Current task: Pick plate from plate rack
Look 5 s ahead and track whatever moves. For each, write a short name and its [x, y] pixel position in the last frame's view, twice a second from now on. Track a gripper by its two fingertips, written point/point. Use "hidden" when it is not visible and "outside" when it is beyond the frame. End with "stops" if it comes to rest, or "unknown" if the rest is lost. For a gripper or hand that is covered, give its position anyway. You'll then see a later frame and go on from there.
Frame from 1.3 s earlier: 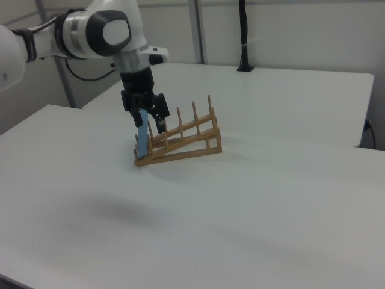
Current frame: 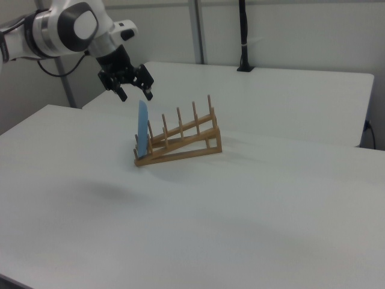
blue plate: [143, 129] [143, 129] [143, 129] [143, 129] [143, 129] [144, 127] [144, 121] [131, 112] [106, 106] [94, 122] [101, 164]
gripper: [151, 99]/[128, 100] [141, 86]/[125, 96] [142, 101]/[130, 112] [148, 104]/[138, 114] [149, 105]/[144, 110] [148, 105]/[146, 107] [147, 101]/[146, 102] [144, 87]/[143, 88] [122, 87]/[121, 87] [103, 116]/[101, 115] [130, 160]/[128, 160]

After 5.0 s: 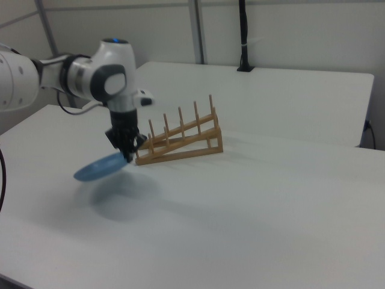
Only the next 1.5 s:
blue plate: [102, 167] [114, 177] [127, 187] [135, 193]
gripper: [131, 162]/[129, 162] [149, 192]/[147, 191] [164, 193]/[145, 188] [142, 154]/[119, 147]

